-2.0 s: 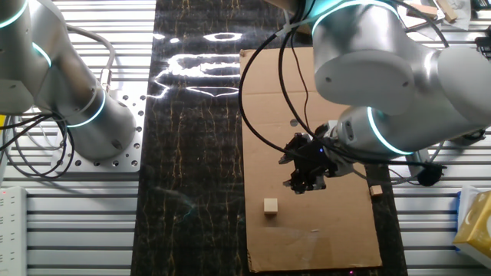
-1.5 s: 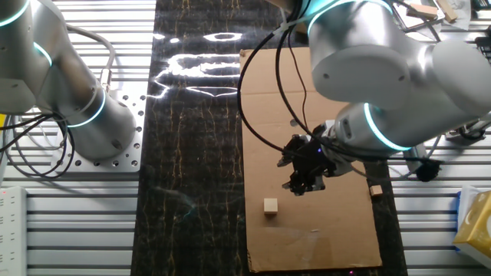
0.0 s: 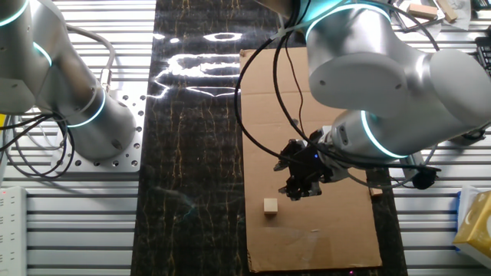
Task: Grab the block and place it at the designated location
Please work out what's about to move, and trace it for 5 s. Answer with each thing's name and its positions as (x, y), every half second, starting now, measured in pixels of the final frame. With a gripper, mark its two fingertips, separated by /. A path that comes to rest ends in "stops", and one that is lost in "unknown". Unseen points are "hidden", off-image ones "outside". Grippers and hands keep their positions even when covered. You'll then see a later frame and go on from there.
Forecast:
gripper: (277, 174)/(281, 191) (272, 174)/(276, 191) (267, 173)/(271, 190) (268, 173)/(271, 190) (267, 173)/(269, 190) (268, 169)/(271, 194) (268, 169)/(270, 194) (268, 169)/(269, 194) (268, 169)/(270, 194) (269, 168)/(271, 193) (272, 173)/(273, 198)

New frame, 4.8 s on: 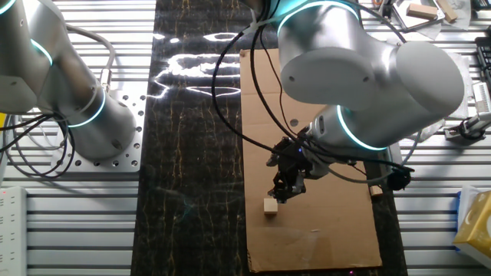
gripper: (271, 171)/(272, 195) (274, 178)/(274, 204) (275, 181)/(276, 207) (279, 182)/(278, 208) (278, 182)/(279, 208) (280, 182)/(281, 208) (283, 184)/(284, 209) (284, 186)/(284, 211) (284, 187)/(284, 213) (282, 194)/(283, 211) (281, 197)/(281, 216)

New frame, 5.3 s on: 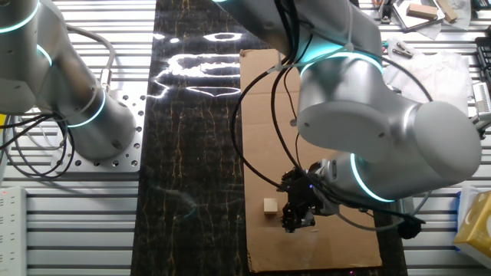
gripper: (279, 195)/(279, 221) (276, 196)/(276, 221) (274, 200)/(273, 217) (274, 200)/(273, 217) (274, 199)/(273, 216) (272, 199)/(271, 216) (272, 199)/(271, 216) (272, 202)/(271, 213) (272, 202)/(271, 213) (272, 201)/(272, 213) (277, 201)/(277, 212)

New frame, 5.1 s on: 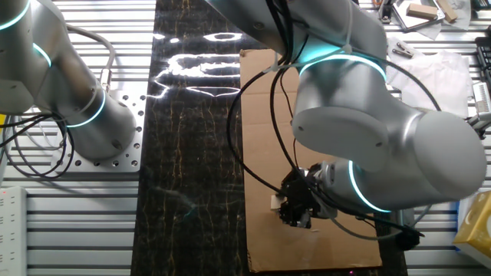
light wooden cube: (278, 203) (283, 187) (288, 171) (294, 154) (296, 135) (294, 126) (295, 124) (300, 122) (305, 119) stops
gripper: (278, 200)/(278, 212) (284, 185)/(283, 196) (289, 168)/(288, 179) (296, 150)/(295, 160) (298, 130)/(297, 141) (296, 120)/(295, 130) (296, 119)/(296, 129) (302, 116)/(302, 126) (306, 114)/(306, 124) stops

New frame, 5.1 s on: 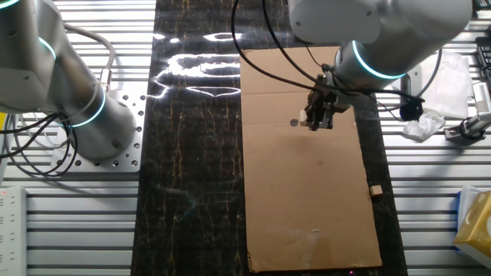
light wooden cube: (306, 119) (303, 116) (301, 115) (300, 117) (298, 119) (297, 120) stops
gripper: (308, 114)/(307, 124) (305, 111)/(304, 121) (305, 111)/(303, 121) (303, 113)/(301, 122) (301, 114)/(300, 124) (300, 115)/(298, 125) stops

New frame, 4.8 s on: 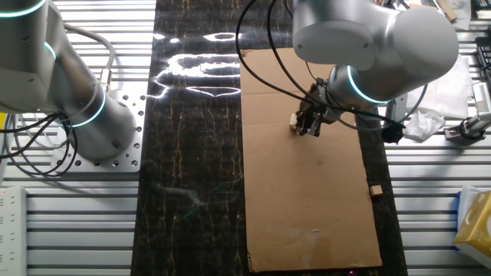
gripper: (299, 119)/(297, 128) (299, 119)/(296, 128) (299, 117)/(296, 130) (299, 117)/(296, 130) (299, 117)/(296, 130) (299, 117)/(296, 130) (299, 116)/(297, 130) (300, 110)/(298, 124) (300, 113)/(299, 121) (302, 113)/(301, 120) (305, 112)/(304, 119)

